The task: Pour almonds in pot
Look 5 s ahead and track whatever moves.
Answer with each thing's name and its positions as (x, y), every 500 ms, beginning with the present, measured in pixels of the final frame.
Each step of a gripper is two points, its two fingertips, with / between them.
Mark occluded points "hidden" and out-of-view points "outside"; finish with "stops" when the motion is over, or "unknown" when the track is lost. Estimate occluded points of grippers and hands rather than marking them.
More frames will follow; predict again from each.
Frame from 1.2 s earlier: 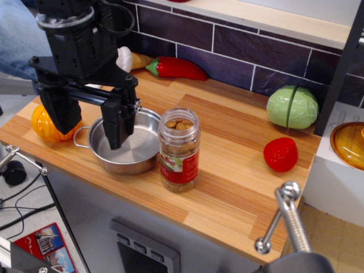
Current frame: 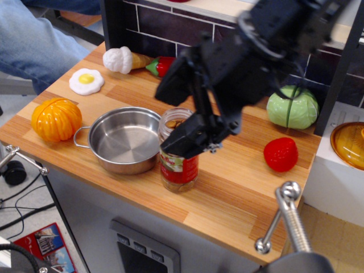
clear almond jar with red label: (179, 151) (179, 151) (179, 151) (177, 150) (174, 148) (172, 144) (172, 136) (165, 122) (164, 115) (171, 118) (174, 117)
brown almonds: (179, 154) (179, 154) (179, 154) (177, 153) (175, 151) (173, 149) (173, 141) (168, 126) (166, 117) (165, 121) (155, 128)
black robot gripper: (160, 97)/(165, 148) (191, 102)/(184, 145) (202, 113)/(194, 148) (193, 119)/(185, 153) (179, 126)/(170, 159) (167, 130)/(158, 163) (162, 122)/(156, 151) (170, 114)/(151, 136) (178, 109)/(149, 126) (185, 111)/(151, 127) (188, 109)/(151, 124)

